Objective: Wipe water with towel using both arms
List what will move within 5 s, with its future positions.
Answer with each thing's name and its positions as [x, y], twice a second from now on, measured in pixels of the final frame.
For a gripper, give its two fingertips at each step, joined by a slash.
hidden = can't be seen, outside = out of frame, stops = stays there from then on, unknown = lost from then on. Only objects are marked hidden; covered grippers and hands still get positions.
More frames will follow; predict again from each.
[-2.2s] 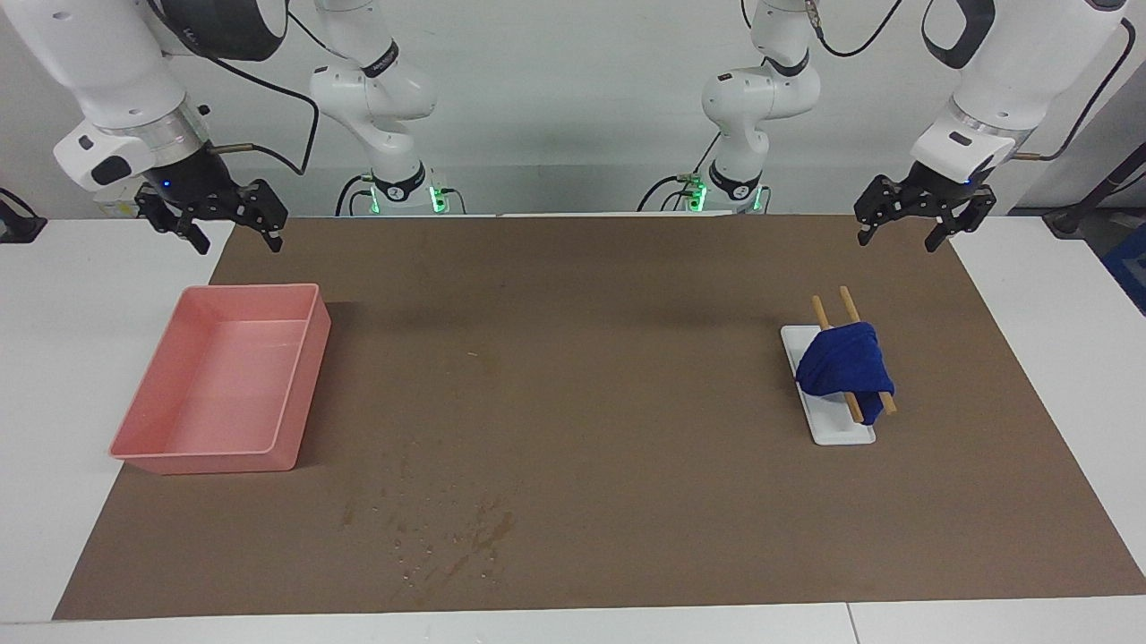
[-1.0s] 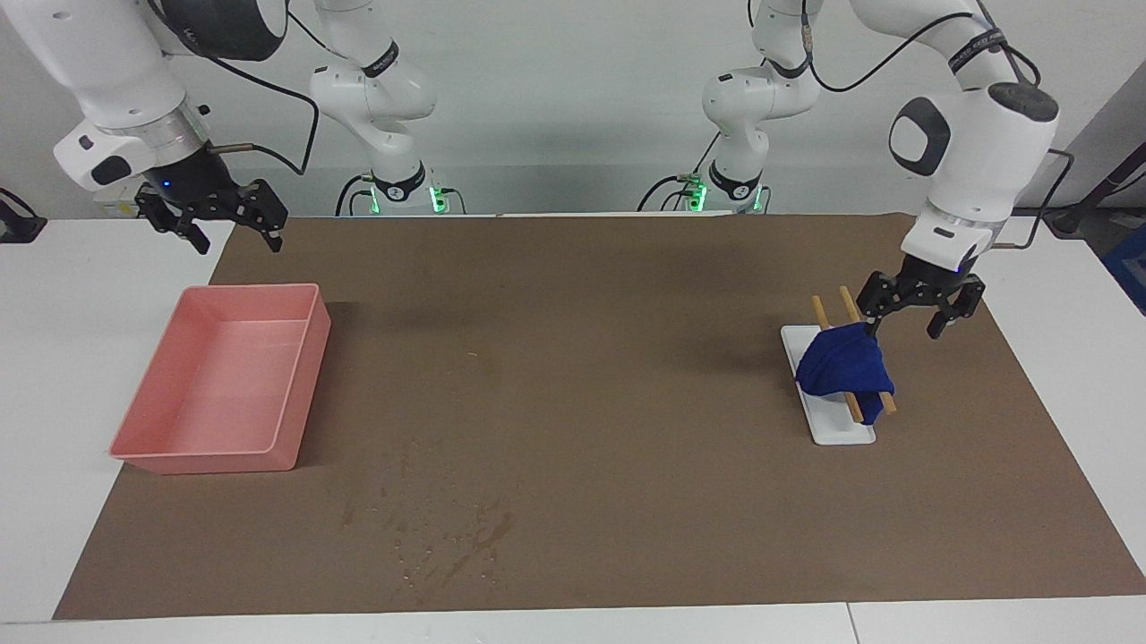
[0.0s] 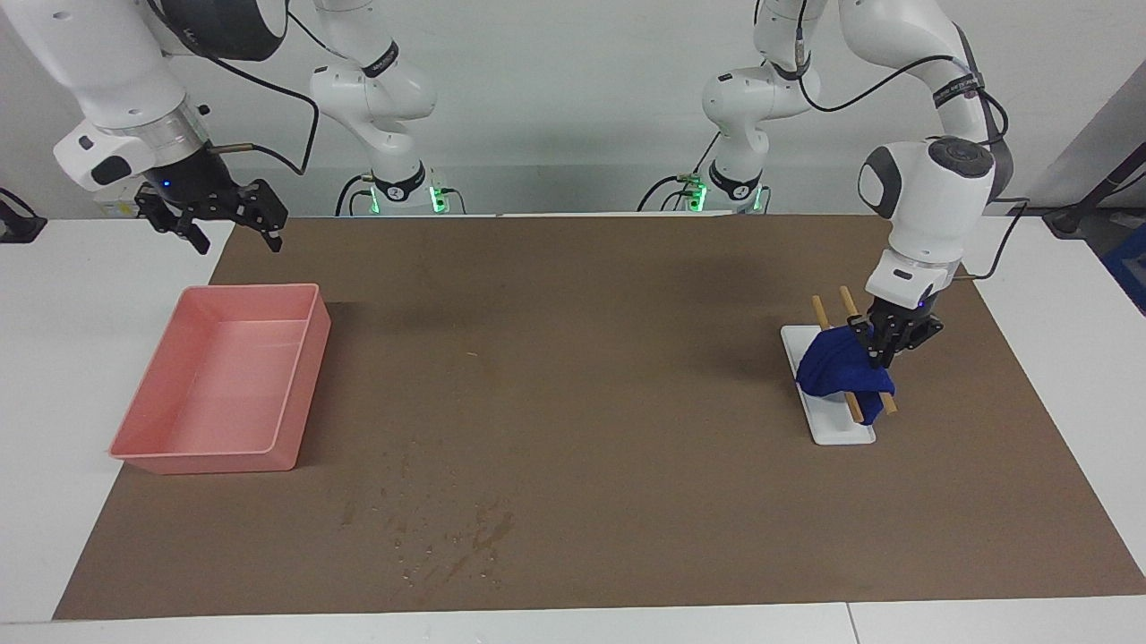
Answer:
blue towel: [845, 365] [845, 367] [840, 362] [722, 333] [595, 312] [544, 289] [487, 252] [503, 249] [510, 255] [510, 259] [501, 262]
robot's left gripper: [880, 362]/[888, 361] [885, 361]/[886, 361] [865, 333]/[866, 333] [762, 307]/[762, 306] [621, 280]/[621, 280] [546, 250]/[545, 249] [498, 221]/[498, 220] [497, 232]/[497, 231] [496, 236]/[496, 236] [496, 236]/[496, 235] [506, 244]/[497, 231]
robot's right gripper: [208, 248]/[275, 247] [208, 248]/[275, 247] [208, 248]/[275, 247] [236, 249]/[299, 245] [332, 250]/[375, 253] [440, 253]/[451, 274] [482, 254]/[478, 285] [501, 245]/[502, 277] [508, 248]/[510, 273] [511, 260]/[513, 265] [508, 260]/[511, 264]

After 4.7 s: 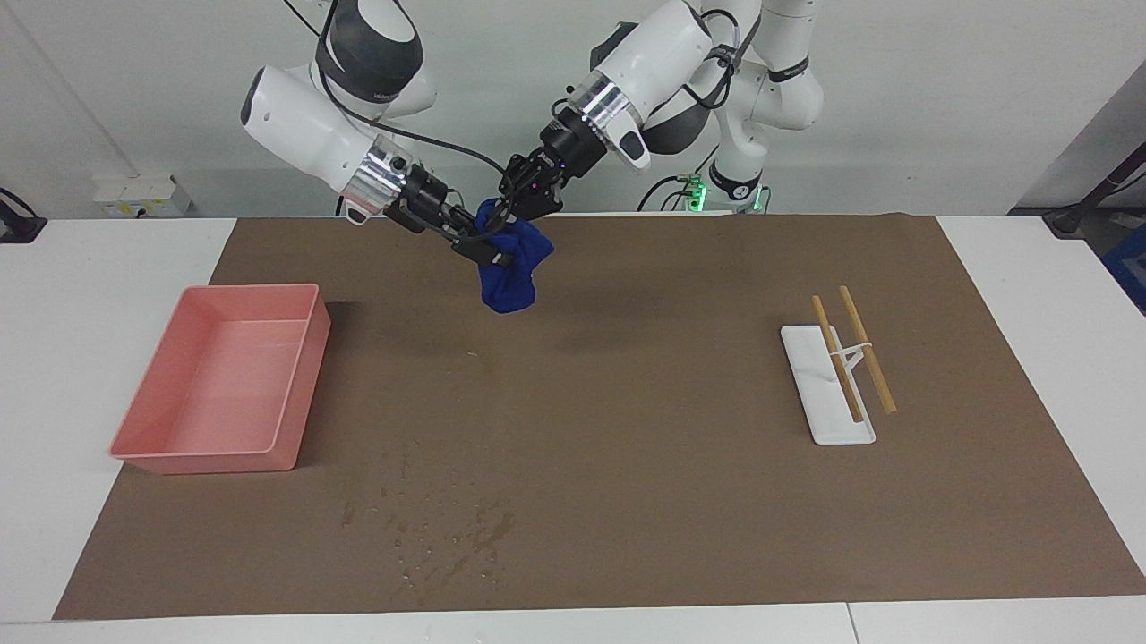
blue towel: [510, 259] [495, 264] [462, 298] [470, 324] [477, 346] [480, 361] [484, 390] [469, 419] [450, 421] [452, 381] [468, 350]
robot's left gripper: [496, 235]/[496, 235] [518, 251]/[511, 234] [638, 304]/[655, 283] [772, 302]/[822, 294] [845, 248]/[906, 251] [850, 244]/[911, 248] [860, 230]/[922, 236] [854, 230]/[915, 237] [860, 221]/[921, 226] stops
robot's right gripper: [511, 261]/[513, 265] [498, 262]/[503, 264] [464, 290]/[472, 289] [478, 319]/[486, 318] [474, 335]/[482, 334] [476, 354]/[484, 353] [485, 386]/[494, 384] [449, 422]/[458, 419] [440, 417]/[449, 414] [449, 368]/[457, 366] [469, 338]/[476, 337]

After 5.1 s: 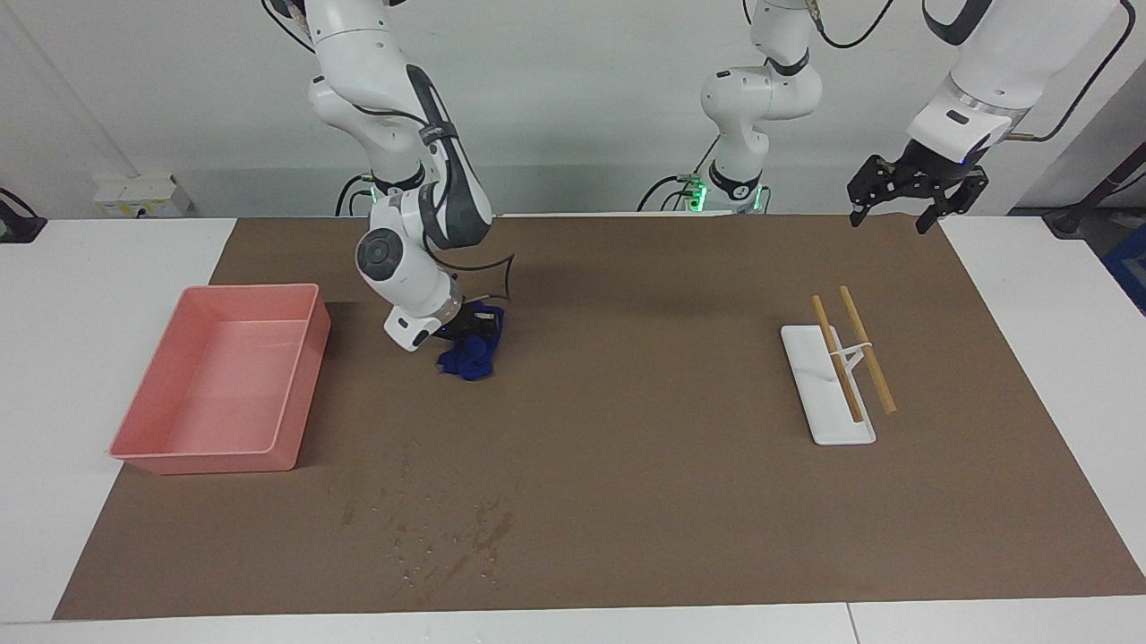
blue towel: [471, 345] [498, 379] [449, 440] [370, 400] [263, 365] [225, 373] [241, 377] [252, 376] stops
robot's right gripper: [478, 341]/[485, 340] [499, 374]/[507, 373] [445, 434]/[454, 431] [374, 399]/[384, 395] [252, 337]/[263, 332] [221, 363]/[231, 358] [230, 370]/[252, 360] [186, 313]/[252, 288] [260, 224]/[329, 211] [258, 236]/[328, 222] [272, 243]/[342, 230]

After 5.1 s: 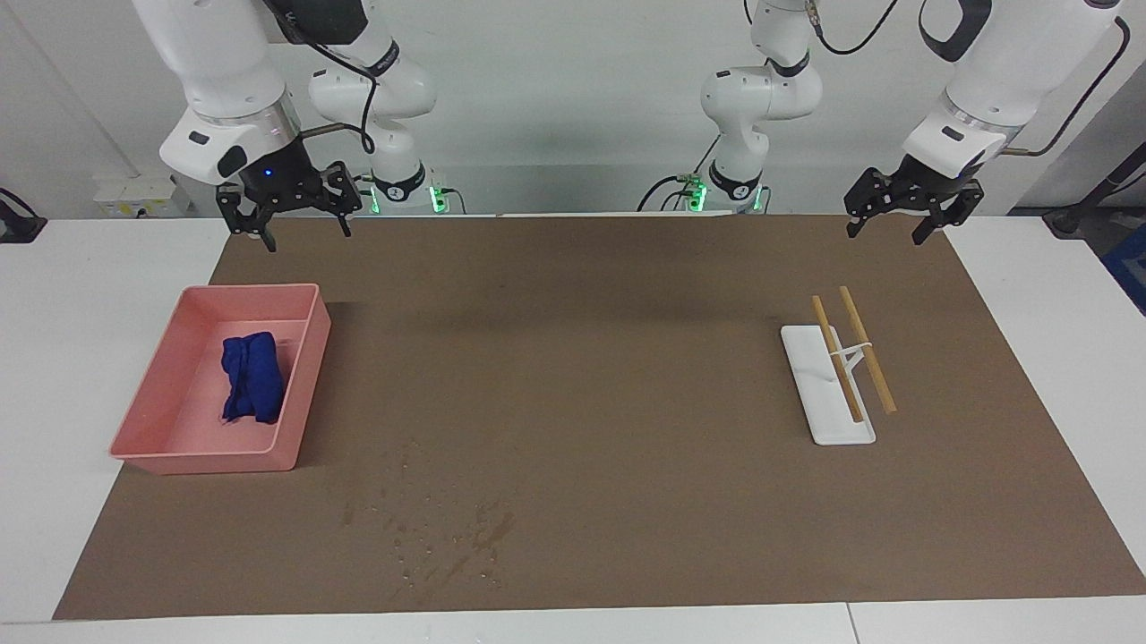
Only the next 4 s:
robot's right gripper: [275, 245]/[344, 232] [280, 249]/[350, 236] [262, 248]/[332, 241] [267, 246]/[337, 241] [271, 244]/[342, 239] [264, 245]/[334, 240] [214, 242]/[285, 238] stops

